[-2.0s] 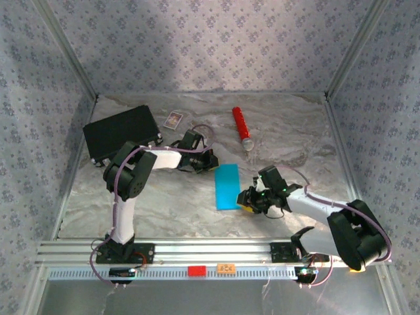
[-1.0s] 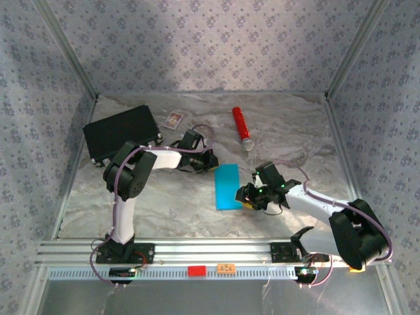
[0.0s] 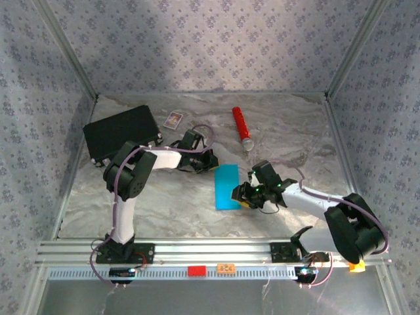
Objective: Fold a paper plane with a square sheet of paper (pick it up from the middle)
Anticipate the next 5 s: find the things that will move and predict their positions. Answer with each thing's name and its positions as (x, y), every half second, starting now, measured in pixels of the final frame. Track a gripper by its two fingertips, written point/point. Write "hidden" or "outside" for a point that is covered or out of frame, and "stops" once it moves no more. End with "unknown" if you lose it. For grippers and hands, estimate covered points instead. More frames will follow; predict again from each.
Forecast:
robot's left gripper: (219, 166)/(219, 166) (219, 166)/(219, 166) (219, 166)/(219, 166) (219, 166)/(219, 166) (219, 166)/(219, 166) (219, 166)/(219, 166) (219, 166)/(219, 166) (219, 166)/(219, 166) (219, 166)/(219, 166) (220, 166)/(222, 165) (215, 160)/(224, 158)
robot's right gripper: (232, 198)/(239, 202) (235, 203)/(242, 208) (231, 199)/(237, 203) (233, 206)/(240, 211) (230, 207)/(237, 212) (230, 200)/(237, 206) (231, 200)/(238, 205) (229, 197)/(237, 201) (229, 186)/(237, 190) (231, 186)/(234, 187) (233, 184)/(233, 185)

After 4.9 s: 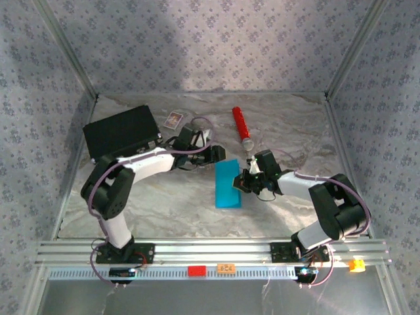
robot's left gripper: (217, 160)/(226, 157) (221, 182)/(230, 186) (231, 196)/(239, 208) (228, 192)/(237, 205) (231, 196)/(234, 199) (230, 195)/(230, 195) stops
robot's right gripper: (233, 185)/(233, 185) (232, 184)/(234, 185) (233, 183)/(234, 184) (233, 183)/(234, 184) (233, 182)/(235, 184) (237, 178)/(239, 180) (241, 187)/(242, 188) (234, 192)/(234, 192) (233, 189)/(234, 190) (233, 189)/(234, 190) (235, 193)/(236, 194)

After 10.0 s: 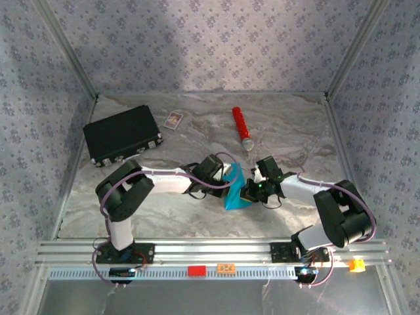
robot's right gripper: (241, 196)/(242, 197) (241, 196)/(242, 197) (241, 193)/(241, 194) (233, 186)/(233, 186) (234, 189)/(234, 189) (236, 188)/(237, 188) (238, 186)/(239, 186) (240, 181)/(240, 182) (244, 181)/(244, 182) (238, 182)/(239, 182) (236, 188)/(236, 189)

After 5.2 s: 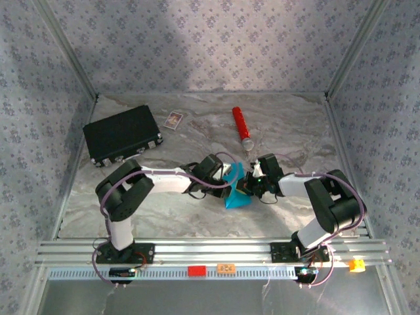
robot's left gripper: (226, 191)/(229, 192) (230, 188)/(230, 188) (237, 198)/(237, 198) (236, 201)/(236, 201) (231, 205)/(231, 205) (226, 212)/(226, 212) (229, 197)/(229, 197) (233, 199)/(233, 199) (229, 206)/(229, 206) (229, 202)/(229, 202) (236, 196)/(236, 196)

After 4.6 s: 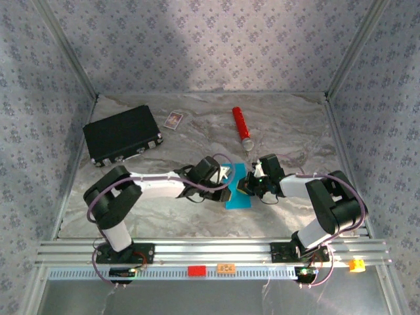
robot's left gripper: (230, 198)/(230, 198) (236, 197)/(236, 197) (236, 198)/(236, 198) (235, 199)/(235, 199) (235, 199)/(235, 199) (235, 199)/(235, 199) (231, 202)/(231, 202) (226, 205)/(226, 205) (233, 203)/(234, 203) (228, 208)/(228, 208) (228, 208)/(228, 208)
robot's right gripper: (237, 188)/(238, 188) (237, 188)/(238, 188) (238, 188)/(238, 188) (237, 188)/(238, 189) (247, 180)/(247, 181) (238, 187)/(239, 187) (240, 189)/(240, 189) (239, 188)/(240, 189) (239, 188)/(240, 189) (240, 188)/(240, 188) (233, 193)/(233, 193)

